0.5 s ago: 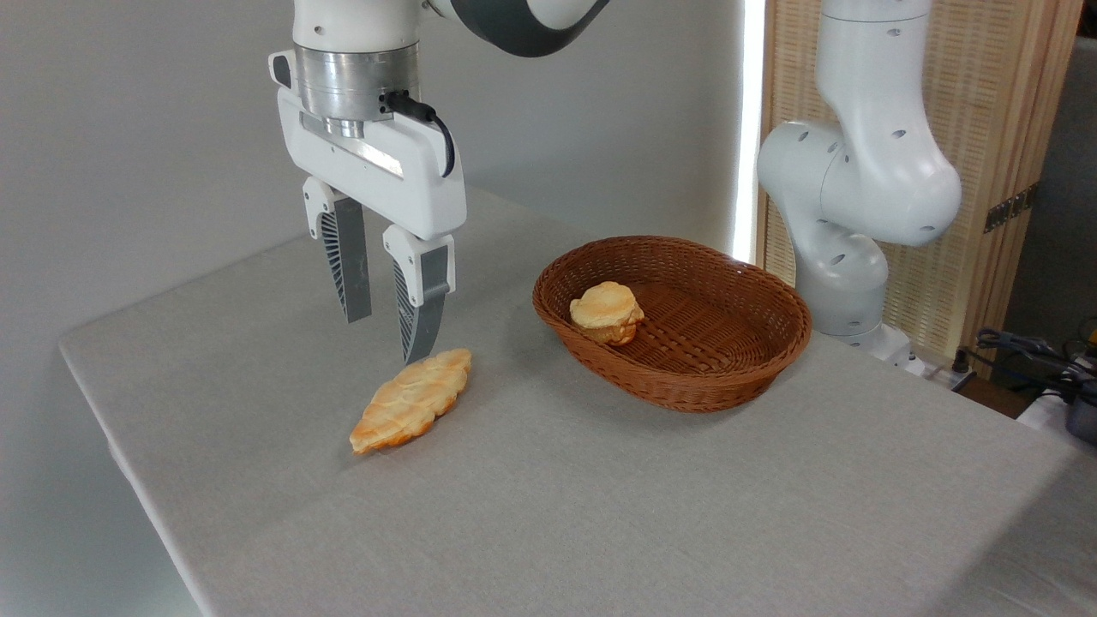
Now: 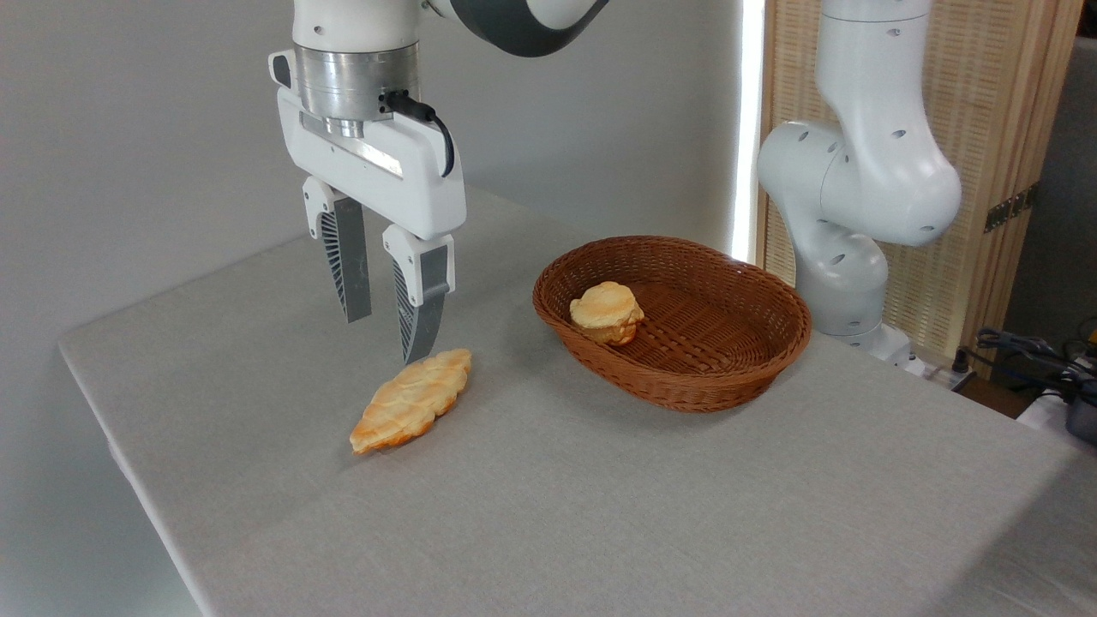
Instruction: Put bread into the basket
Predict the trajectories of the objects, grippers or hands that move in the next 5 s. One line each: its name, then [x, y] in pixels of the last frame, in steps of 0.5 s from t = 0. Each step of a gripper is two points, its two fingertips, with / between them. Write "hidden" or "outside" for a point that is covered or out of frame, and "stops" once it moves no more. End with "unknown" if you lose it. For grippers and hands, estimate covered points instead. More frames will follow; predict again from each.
robot gripper: [358, 319]/[415, 360] [358, 319]/[415, 360] [358, 319]/[415, 360] [358, 319]/[415, 360] [357, 318]/[413, 360] [357, 317]/[412, 360] [360, 331]/[410, 374] [372, 351]/[417, 392] [386, 372]/[430, 410] [389, 381]/[432, 415] [389, 382]/[432, 416]

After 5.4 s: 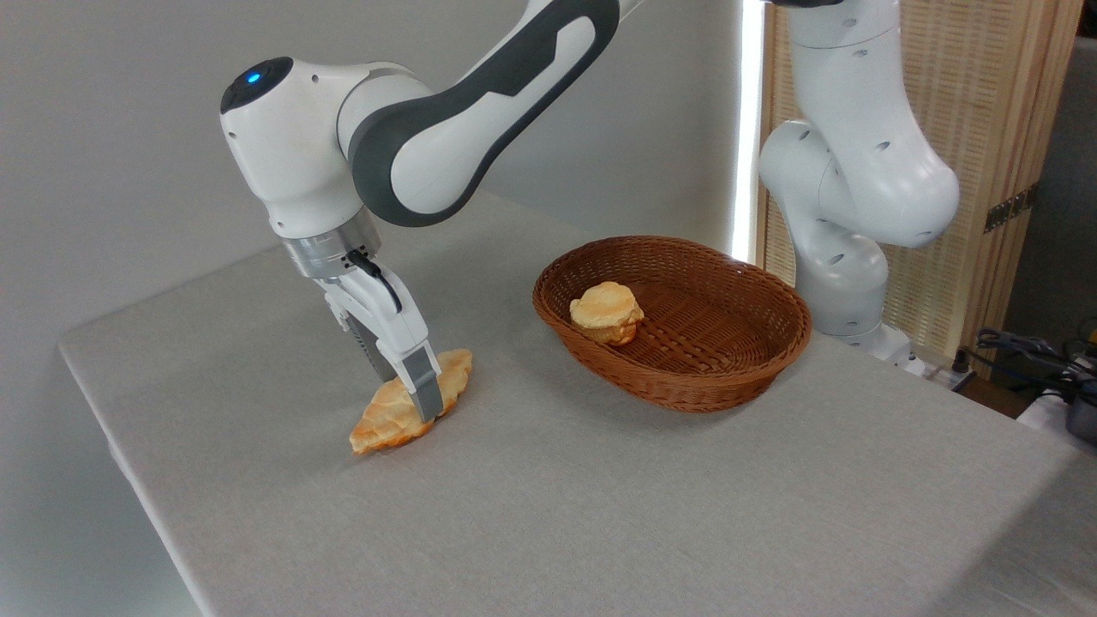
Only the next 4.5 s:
long golden pastry bread: [411, 401] [411, 403] [393, 370] [455, 307] [544, 275] [622, 290] [650, 319] [653, 329] stops
robot gripper: [391, 382]/[432, 416] [396, 387]/[427, 411] [379, 351]/[406, 375] [441, 288]/[470, 310] [529, 258]/[557, 280] [605, 275]/[633, 297] [622, 287]/[657, 316] [610, 286]/[650, 320] [482, 260]/[528, 293] [363, 302]/[418, 338]

